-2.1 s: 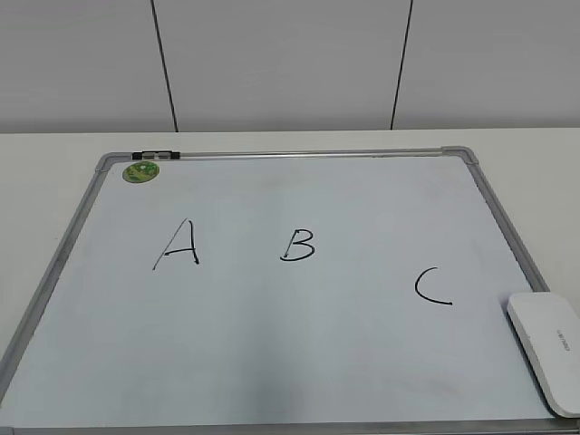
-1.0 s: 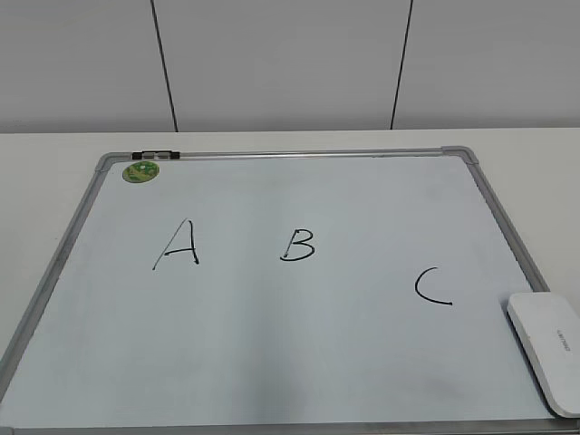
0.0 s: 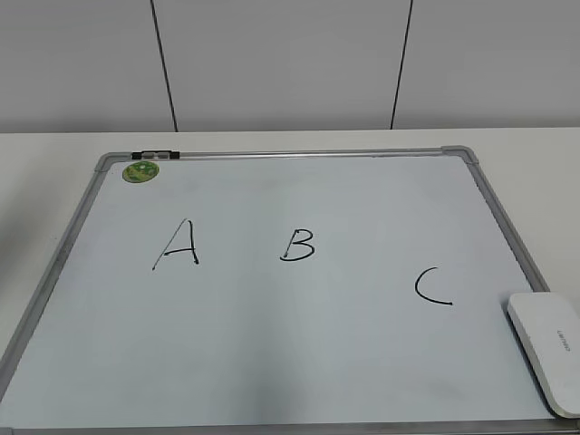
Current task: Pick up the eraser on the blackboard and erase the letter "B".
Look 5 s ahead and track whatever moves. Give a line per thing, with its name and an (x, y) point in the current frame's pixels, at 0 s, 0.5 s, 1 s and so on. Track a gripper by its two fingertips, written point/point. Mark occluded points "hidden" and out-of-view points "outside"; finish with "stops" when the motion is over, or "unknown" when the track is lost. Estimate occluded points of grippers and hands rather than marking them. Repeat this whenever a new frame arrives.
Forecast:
robot's left gripper: outside (6, 149)/(50, 148) (41, 189)/(81, 189) (62, 211)/(98, 211) (62, 214)/(97, 215) (63, 217)/(97, 218) (67, 228)/(100, 229) (86, 229)/(96, 229) (90, 230)/(92, 230) stops

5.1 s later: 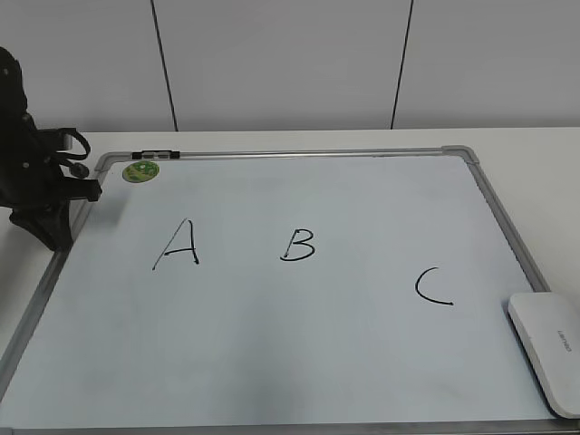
white eraser: (553, 353) (553, 353) (553, 353) (553, 353) (553, 353) (553, 353) (553, 353) (553, 353) (519, 335) (450, 295) (380, 256)
robot's right gripper: outside outside (565, 355)/outside (537, 348)/outside (536, 356)/outside (521, 349)/outside (520, 359)/outside (527, 360)/(578, 357) (518, 353)/(571, 353) (433, 260)/(480, 255) (345, 241)/(384, 235)

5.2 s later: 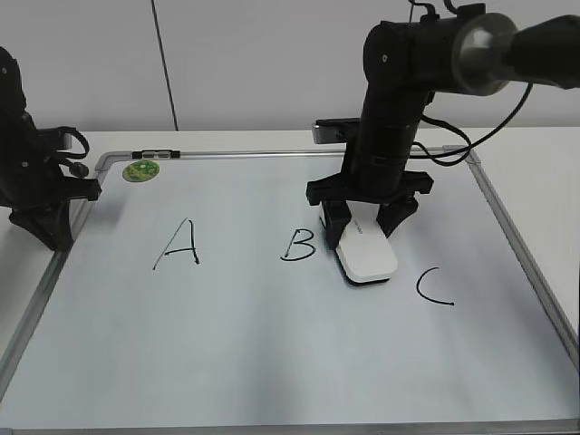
white eraser: (358, 244) (346, 228) (342, 234) (334, 236) (305, 247) (275, 261) (254, 249) (352, 174) (453, 158) (498, 186) (504, 212)
robot's right gripper: (334, 244)/(373, 238) (320, 231)/(358, 226) (318, 237)/(355, 233) (307, 242)/(345, 238) (278, 254)/(316, 249) (247, 268)/(287, 262) (224, 262)/(265, 258) (324, 148)/(364, 147) (440, 168)/(481, 171) (473, 192)/(513, 194) (479, 211)/(520, 213)

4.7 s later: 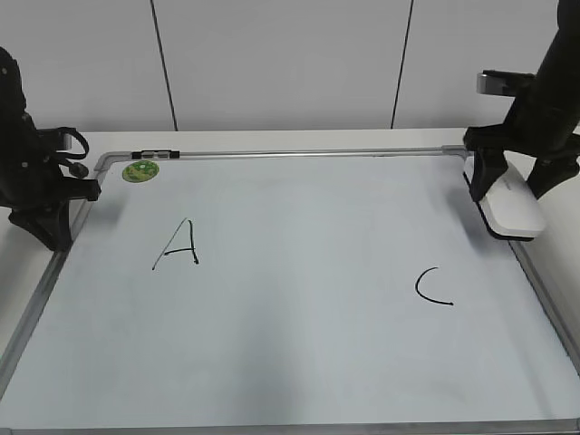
white eraser: (504, 198) (504, 220) (503, 225) (502, 226) (500, 228) stops
robot's left gripper: (95, 229)/(98, 229) (95, 229)/(98, 229) (95, 229)/(98, 229) (95, 229)/(98, 229) (95, 229)/(98, 229) (95, 229)/(98, 229) (69, 174)/(104, 174) (52, 170)/(95, 170) (31, 129)/(81, 131) outside/(26, 164) outside
robot's right gripper: (479, 199)/(521, 201) (479, 221)/(520, 223) (479, 226)/(519, 227) (478, 226)/(518, 228) (476, 228)/(515, 229) (472, 229)/(521, 231) (477, 204)/(527, 204) (491, 175)/(533, 177) (486, 173)/(533, 171) (514, 204)/(566, 206) (578, 292)/outside

